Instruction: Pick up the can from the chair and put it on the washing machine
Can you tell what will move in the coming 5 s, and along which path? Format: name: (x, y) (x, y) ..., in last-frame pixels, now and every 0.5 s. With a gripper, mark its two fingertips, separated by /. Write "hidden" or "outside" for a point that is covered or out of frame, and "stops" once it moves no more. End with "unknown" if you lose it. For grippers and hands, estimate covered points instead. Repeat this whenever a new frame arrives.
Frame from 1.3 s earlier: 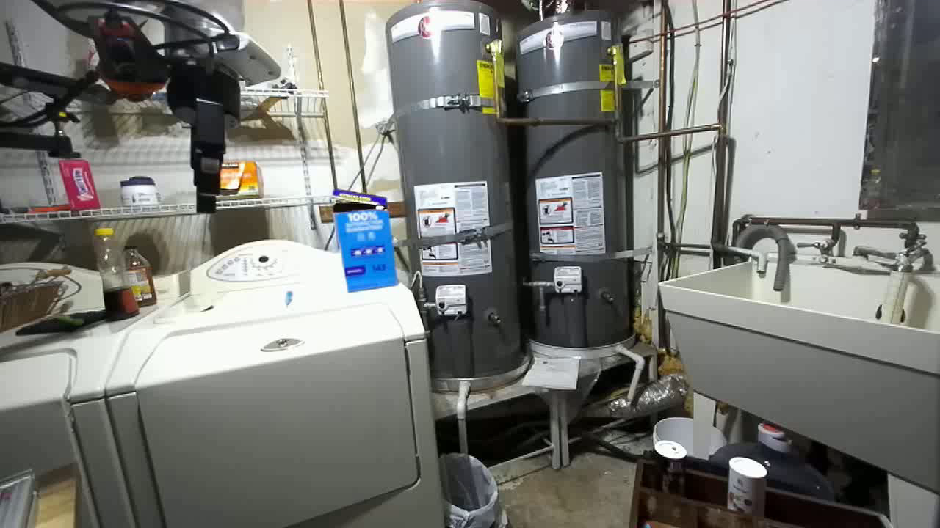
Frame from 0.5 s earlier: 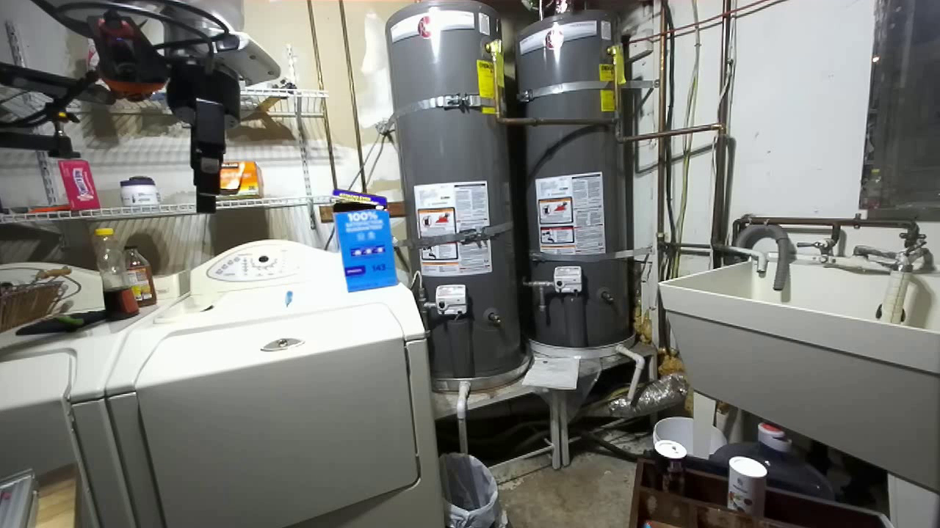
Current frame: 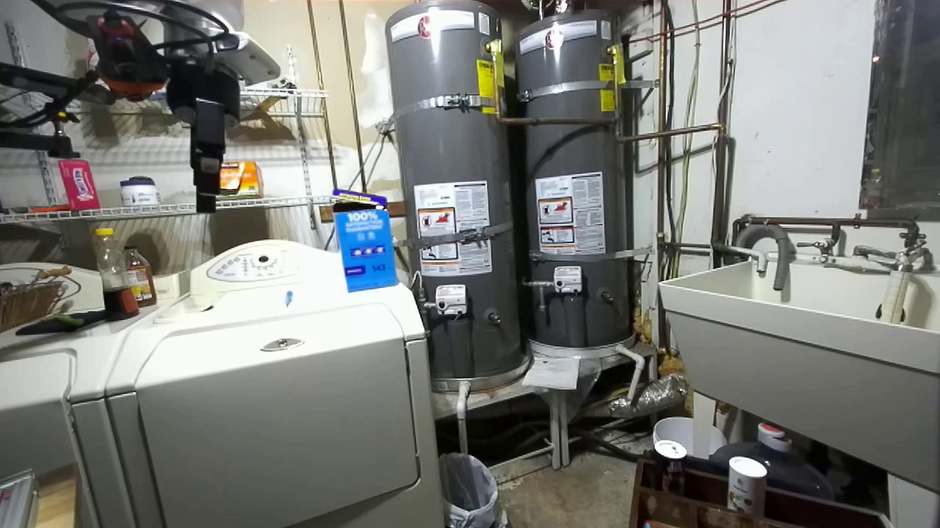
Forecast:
gripper: (212, 193)/(210, 212) (213, 194)/(211, 213) (245, 243)/(261, 256) (302, 314)/(323, 315) (321, 319)/(338, 318) (333, 320)/(349, 318) (546, 301)/(515, 294) (615, 302)/(568, 293) (618, 297)/(571, 289) (627, 311)/(574, 303) (672, 377)/(606, 367)

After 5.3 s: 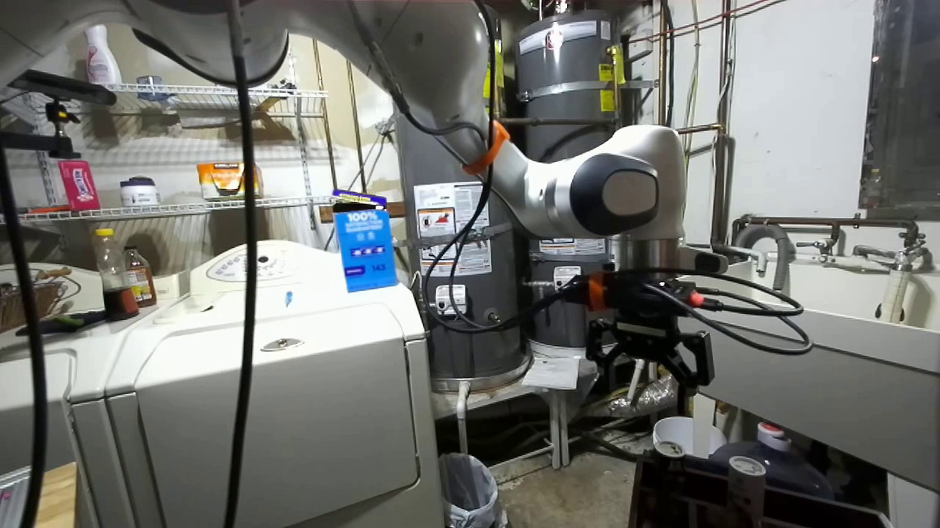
dark can with white lid: (671, 469) (671, 469) (671, 469) (671, 469) (671, 469) (671, 470) (672, 470) (673, 471) (678, 423) (664, 357) (566, 285)
gripper: (682, 413)/(614, 396) (703, 405)/(634, 394) (691, 417)/(628, 411) (685, 439)/(622, 424) (695, 465)/(629, 445) (703, 460)/(637, 442) (705, 468)/(641, 450) (695, 471)/(656, 460) (698, 448)/(667, 441) (684, 345)/(656, 345) (574, 270)/(553, 275)

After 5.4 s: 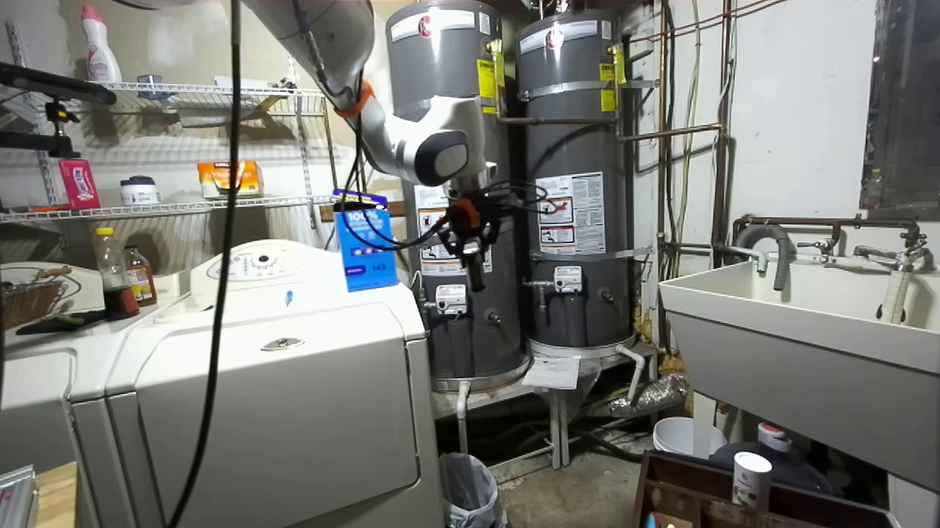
dark can with white lid: (474, 270) (457, 273) (440, 277) (421, 263) (386, 245) (371, 245) (363, 250) (358, 261) (360, 274) stops
gripper: (482, 262)/(465, 267) (441, 269)/(425, 274) (444, 270)/(428, 274) (433, 261)/(417, 266) (387, 232)/(373, 236) (369, 233)/(356, 238) (366, 232)/(354, 237) (361, 256)/(348, 259) (365, 266)/(351, 269) stops

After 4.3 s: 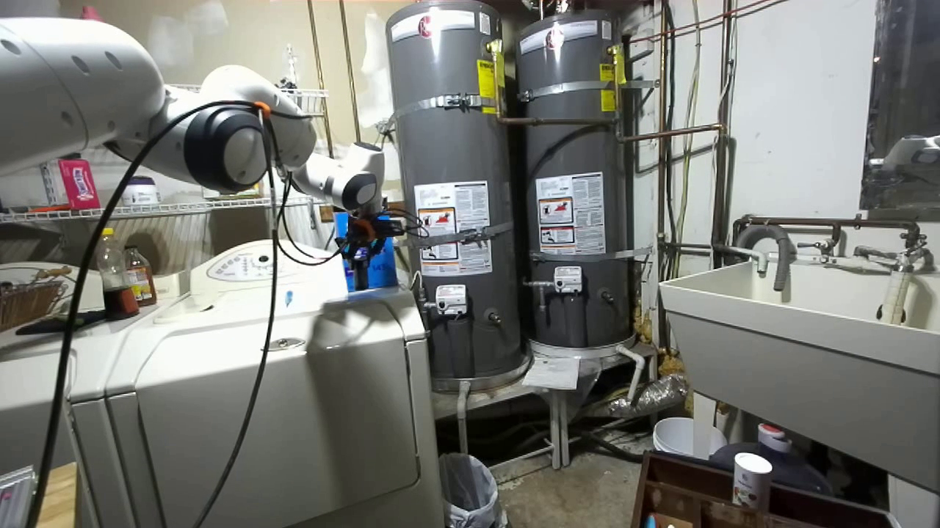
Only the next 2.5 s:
gripper: (366, 267)/(352, 269) (367, 268)/(353, 270) (363, 270)/(349, 272) (365, 270)/(341, 273) (372, 259)/(343, 265) (363, 234)/(334, 240)

